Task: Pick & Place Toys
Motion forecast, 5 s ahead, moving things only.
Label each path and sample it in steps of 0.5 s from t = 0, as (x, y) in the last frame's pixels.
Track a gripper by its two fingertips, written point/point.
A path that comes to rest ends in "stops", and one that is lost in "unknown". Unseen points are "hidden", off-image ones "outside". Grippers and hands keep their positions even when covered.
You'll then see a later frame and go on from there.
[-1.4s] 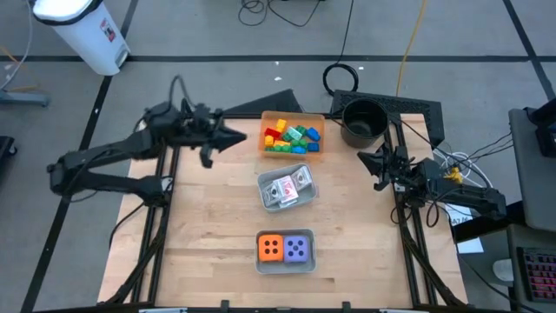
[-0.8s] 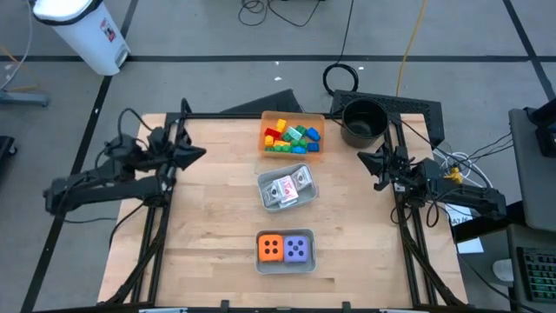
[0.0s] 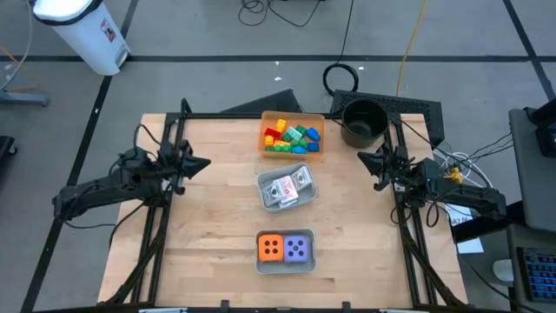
robot's left gripper: (212, 162)/(212, 162) (220, 167)/(220, 167) stops

